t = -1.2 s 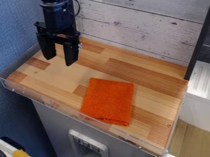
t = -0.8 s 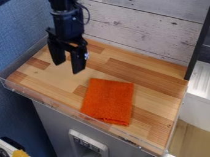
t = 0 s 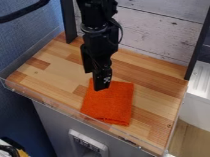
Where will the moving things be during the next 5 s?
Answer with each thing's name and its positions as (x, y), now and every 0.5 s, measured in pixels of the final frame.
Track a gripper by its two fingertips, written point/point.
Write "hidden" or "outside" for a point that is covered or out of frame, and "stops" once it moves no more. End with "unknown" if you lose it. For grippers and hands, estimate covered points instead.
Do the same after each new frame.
orange folded cloth: (109, 101) (109, 101) (109, 101) (109, 101) (109, 101) (109, 101) (109, 101) (109, 100) (113, 99) (122, 95) (126, 92)
black robot gripper: (90, 71)/(101, 88) (98, 75)/(105, 92) (99, 73)/(104, 88) (99, 71)/(103, 86) (99, 68)/(103, 83) (106, 79)/(107, 83) (113, 90)/(114, 92) (117, 96)/(119, 98) (122, 94)/(123, 96) (126, 88)/(129, 89) (129, 85)/(132, 85)

